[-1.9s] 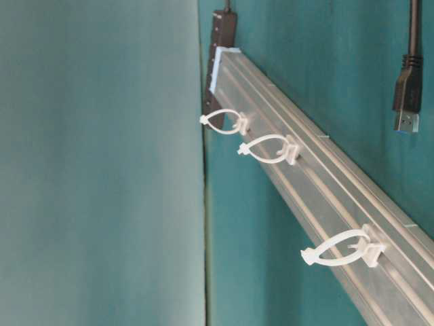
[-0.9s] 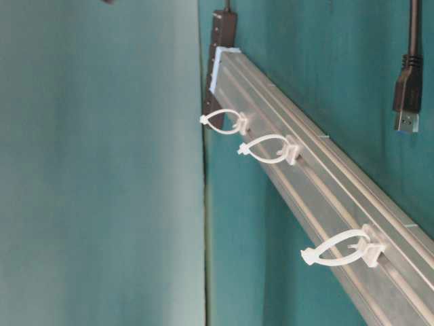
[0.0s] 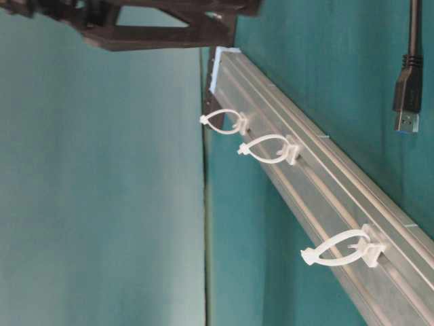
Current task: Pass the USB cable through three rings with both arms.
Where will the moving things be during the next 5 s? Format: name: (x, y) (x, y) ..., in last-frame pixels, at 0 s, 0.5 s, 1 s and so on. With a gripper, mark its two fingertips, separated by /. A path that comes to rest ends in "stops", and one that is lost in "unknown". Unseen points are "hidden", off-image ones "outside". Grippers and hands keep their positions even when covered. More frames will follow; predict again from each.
black USB cable: (409, 78) (409, 78) (409, 78) (409, 78) (411, 77) (413, 75) (415, 69) (300, 76) (169, 71) (111, 65) (99, 52)
right gripper: (233, 35)/(261, 5) (302, 48)/(355, 20) (362, 46)/(427, 16) (384, 42)/(433, 16) (400, 36)/(431, 24) (412, 31)/(430, 27) (418, 26)/(433, 22) (304, 46)/(314, 37) (171, 45)/(177, 37) (114, 48)/(118, 40) (102, 37)/(106, 30)

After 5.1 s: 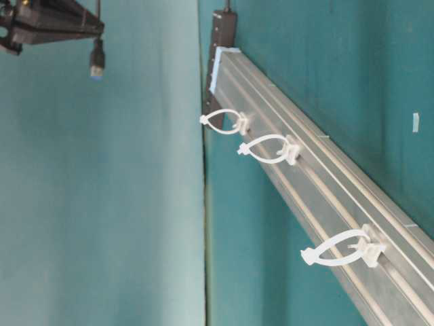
black USB cable: (98, 49) (141, 53) (173, 62) (197, 76) (208, 86) (213, 94) (215, 100) (217, 105) (218, 109) stops
right gripper: (100, 33)/(104, 27) (141, 43)/(145, 37) (172, 57)/(175, 50) (195, 72)/(198, 65) (207, 85)/(210, 78) (213, 93)/(216, 86) (216, 100)/(220, 93) (219, 106)/(223, 98) (220, 109)/(224, 101) stops
left gripper: outside outside outside outside outside outside outside outside (80, 258)/(98, 270) (149, 186)/(156, 210) (210, 145)/(208, 175)

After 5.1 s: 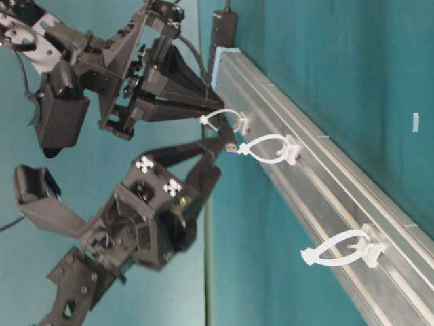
right gripper: (220, 112)/(224, 104) (224, 112)/(229, 104) (224, 113)/(229, 105) (224, 114)/(229, 106) (224, 115)/(229, 107) (224, 115)/(229, 107) (225, 114)/(229, 107) (225, 113)/(230, 105) (226, 113)/(230, 105) (224, 114)/(231, 105) (217, 116)/(233, 99)
left gripper: (221, 139)/(218, 170) (228, 117)/(227, 148) (233, 122)/(231, 151) (244, 132)/(240, 161) (248, 135)/(243, 163) (243, 133)/(237, 157) (240, 134)/(236, 149) (240, 133)/(237, 144) (242, 134)/(238, 144) (241, 134)/(237, 144) (239, 141)/(235, 151)

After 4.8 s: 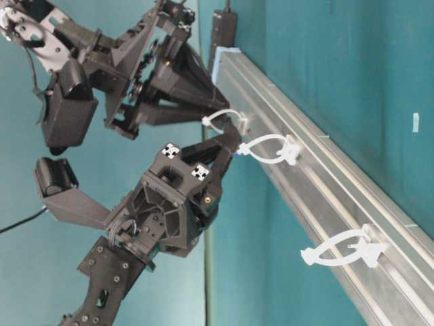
black USB cable: (224, 114) (227, 125) (224, 129) (222, 133) (222, 134) (225, 134) (229, 132) (238, 120) (250, 116) (258, 123) (261, 138)
right gripper: (221, 115)/(231, 105) (211, 117)/(238, 88) (211, 128)/(237, 104) (211, 140)/(235, 121) (217, 141)/(236, 128) (226, 136)/(240, 127) (235, 129)/(243, 124) (244, 121)/(251, 114) (256, 117)/(263, 110) (263, 124)/(271, 117) (264, 138)/(272, 130)
left gripper: (237, 134)/(233, 144) (243, 153)/(239, 162) (237, 156)/(234, 165) (232, 158)/(228, 168) (226, 168)/(222, 181) (219, 182)/(216, 200) (208, 209)/(204, 230) (177, 281)/(170, 294) (168, 309)/(170, 318) (168, 308)/(170, 317) (149, 282)/(163, 287)

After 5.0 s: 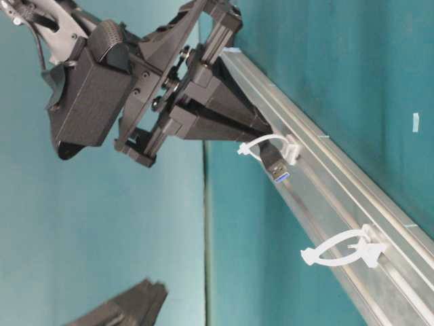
black USB cable: (261, 139) (263, 140) (263, 140) (263, 140) (263, 140) (263, 140) (264, 141) (262, 145) (261, 158) (262, 167) (262, 168)
right gripper: (264, 138)/(272, 130) (267, 139)/(275, 131) (267, 139)/(275, 131) (267, 139)/(275, 131) (267, 139)/(275, 131) (268, 138)/(275, 131) (265, 140)/(277, 128) (248, 152)/(281, 118) (234, 161)/(279, 115) (230, 178)/(281, 132) (250, 188)/(294, 154)
left gripper: (149, 282)/(163, 287) (217, 225)/(227, 240) (259, 160)/(268, 189) (271, 140)/(277, 170) (290, 146)/(292, 176) (294, 147)/(293, 169) (296, 153)/(294, 166) (294, 161)/(293, 174) (299, 186)/(298, 198) (303, 202)/(302, 214) (301, 202)/(302, 215)

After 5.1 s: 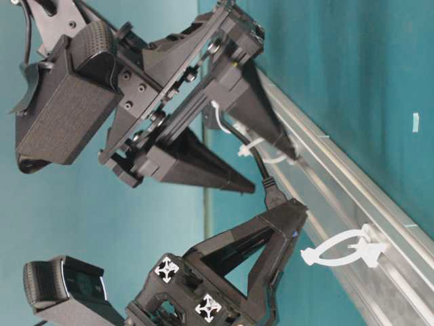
black USB cable: (262, 168) (262, 169) (263, 169) (273, 166) (283, 161) (291, 169) (297, 183) (303, 198) (308, 210) (312, 221) (317, 232)
right gripper: (254, 189)/(296, 157) (268, 180)/(279, 174) (272, 175)/(281, 168) (280, 169)/(289, 162) (291, 165)/(301, 158) (299, 175)/(310, 168) (306, 191)/(318, 183) (313, 207)/(325, 198) (319, 220)/(331, 211) (324, 231)/(337, 221) (329, 242)/(342, 232)
left gripper: (301, 202)/(302, 215) (300, 203)/(301, 215) (283, 209)/(289, 221) (253, 231)/(269, 251) outside outside outside outside outside outside (342, 273)/(341, 302)

